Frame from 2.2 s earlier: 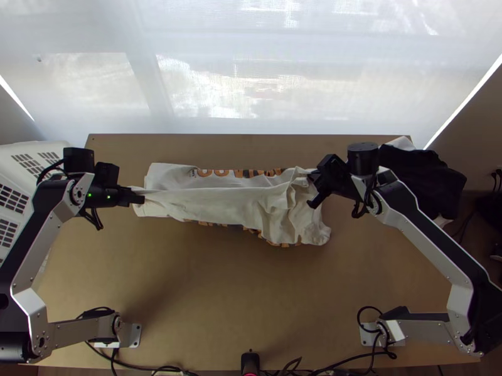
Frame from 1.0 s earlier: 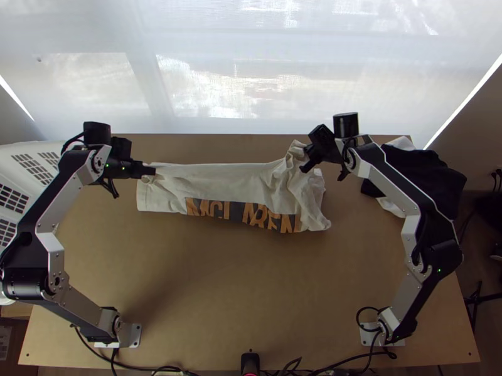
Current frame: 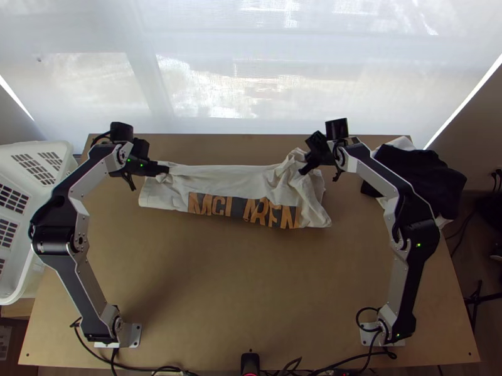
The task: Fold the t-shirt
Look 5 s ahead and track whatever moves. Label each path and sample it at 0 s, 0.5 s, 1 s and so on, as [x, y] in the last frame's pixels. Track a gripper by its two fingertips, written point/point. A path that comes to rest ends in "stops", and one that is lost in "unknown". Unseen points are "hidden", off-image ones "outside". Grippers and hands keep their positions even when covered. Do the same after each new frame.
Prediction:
robot's left gripper: [159, 172]/[159, 172] [153, 168]/[170, 170] [133, 179]/[154, 180] [134, 189]/[155, 190] [138, 191]/[158, 191] [144, 190]/[163, 190] [157, 190]/[157, 190] [163, 169]/[164, 169] [182, 161]/[182, 161] [160, 179]/[160, 179] [152, 198]/[152, 198]
robot's right gripper: [305, 154]/[305, 153] [300, 156]/[318, 141] [289, 156]/[309, 136] [271, 190]/[287, 169] [269, 213]/[283, 192] stops

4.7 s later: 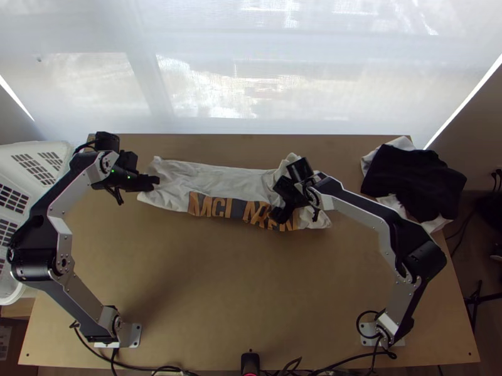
white printed t-shirt: [238, 194] [238, 195] [238, 195] [238, 195] [238, 196] [241, 196] [243, 194] [246, 192] [254, 190] [264, 189] [274, 188]
robot's left gripper: [153, 189]/[153, 189] [147, 199]/[155, 198] [139, 194]/[155, 192] [149, 194]/[160, 193] [155, 196]/[159, 196] [162, 191]/[163, 191] [175, 176]/[176, 176] [188, 159]/[189, 159] [215, 143]/[216, 144] [249, 149]/[250, 149] [258, 154]/[259, 154]
robot's right gripper: [269, 212]/[283, 191] [268, 212]/[282, 192] [268, 213]/[281, 192] [268, 214]/[281, 193] [269, 215]/[282, 194] [269, 215]/[282, 194] [268, 215]/[281, 194] [264, 218]/[277, 197] [265, 221]/[277, 200] [268, 214]/[282, 194] [289, 189]/[307, 169]

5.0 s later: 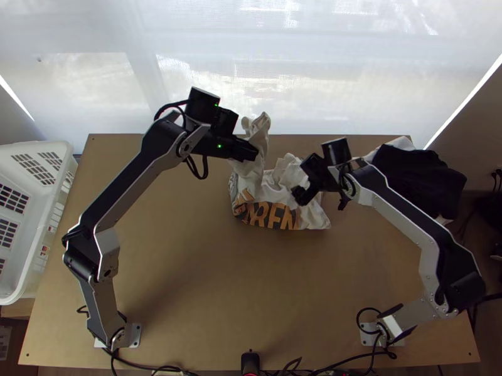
white printed t-shirt: [274, 188] [277, 190] [279, 192] [281, 195] stops
robot's left gripper: [258, 154]/[259, 154] [274, 167]/[275, 168] [293, 180]/[293, 180] [299, 193]/[307, 198] [265, 165]/[284, 174] [226, 169]/[245, 176] [221, 174]/[240, 180] [234, 175]/[252, 182] [245, 188]/[263, 195] [244, 191]/[261, 199] [229, 168]/[249, 175]
robot's right gripper: [289, 189]/[307, 169] [317, 174]/[340, 154] [338, 178]/[364, 160] [343, 186]/[371, 168] [335, 189]/[361, 169] [282, 181]/[300, 158] [275, 193]/[291, 173] [297, 201]/[314, 183] [299, 204]/[317, 188] [299, 202]/[318, 186] [286, 194]/[305, 173]

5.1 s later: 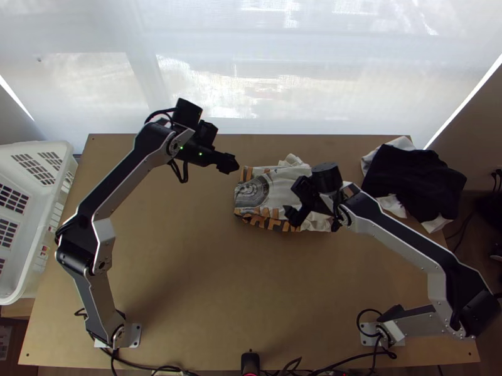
white printed t-shirt: [282, 197] [282, 197] [282, 197] [282, 195] [282, 192] [280, 184] [306, 175] [375, 141] [437, 133] [446, 150] [415, 166]
robot's left gripper: [222, 163]/[242, 171] [189, 162]/[210, 168] [182, 165]/[204, 170] [181, 165]/[202, 169] [179, 165]/[201, 169] [178, 166]/[200, 171] [179, 166]/[200, 171] [177, 166]/[198, 170] [169, 173]/[191, 177] [163, 177]/[185, 182] [155, 178]/[177, 182]
robot's right gripper: [281, 204]/[298, 181] [282, 241]/[291, 214] [289, 242]/[296, 215] [285, 230]/[292, 204] [278, 216]/[286, 192] [281, 202]/[282, 199] [301, 164]/[303, 161] [364, 118]/[367, 116] [454, 106]/[459, 104] [454, 133]/[458, 132] [393, 176]/[396, 175]

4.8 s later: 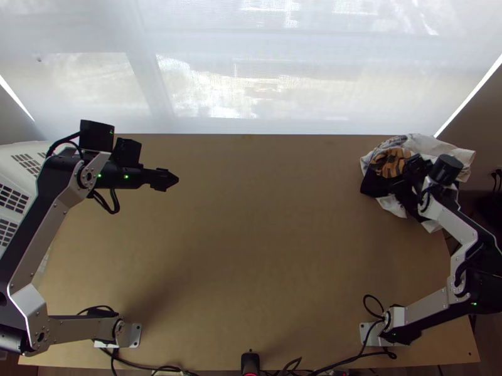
white printed t-shirt: [420, 163] [408, 172] [420, 167] [415, 172] [412, 173] [412, 175] [410, 176] stops
robot's left gripper: [158, 178]/[180, 182] [152, 178]/[174, 182] [147, 182]/[169, 185] [142, 187]/[164, 190] [142, 187]/[164, 190] [140, 185]/[162, 188] [140, 182]/[162, 185] stops
robot's right gripper: [410, 159]/[413, 158] [379, 195]/[393, 186] [404, 175]/[434, 162] [392, 156]/[423, 144] [382, 204]/[408, 193] [381, 199]/[409, 191] [387, 188]/[418, 179] [379, 202]/[405, 195] [382, 203]/[407, 197] [385, 204]/[412, 193] [371, 231]/[391, 219]

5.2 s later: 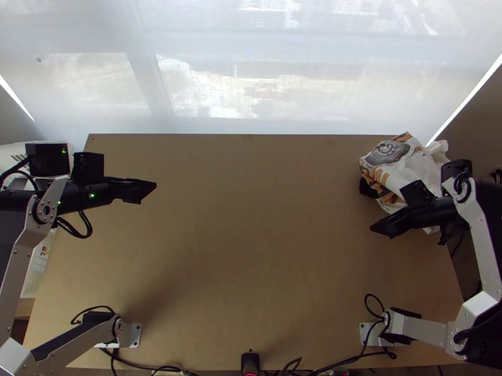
robot's left gripper: [136, 184]/[159, 187] [135, 185]/[158, 187] [135, 186]/[158, 188] [138, 185]/[161, 188] [140, 186]/[162, 189] [142, 185]/[165, 188] [140, 187]/[163, 191] [121, 207]/[148, 212] [114, 219]/[143, 226] [114, 230]/[142, 234] [115, 231]/[143, 236]
robot's right gripper: [368, 229]/[387, 218] [361, 212]/[380, 204] [362, 214]/[371, 209] [388, 193]/[410, 184] [405, 190]/[409, 188] [397, 190]/[425, 178] [400, 199]/[437, 187] [390, 225]/[430, 217] [374, 225]/[412, 217] [346, 239]/[376, 224] [340, 246]/[368, 230]

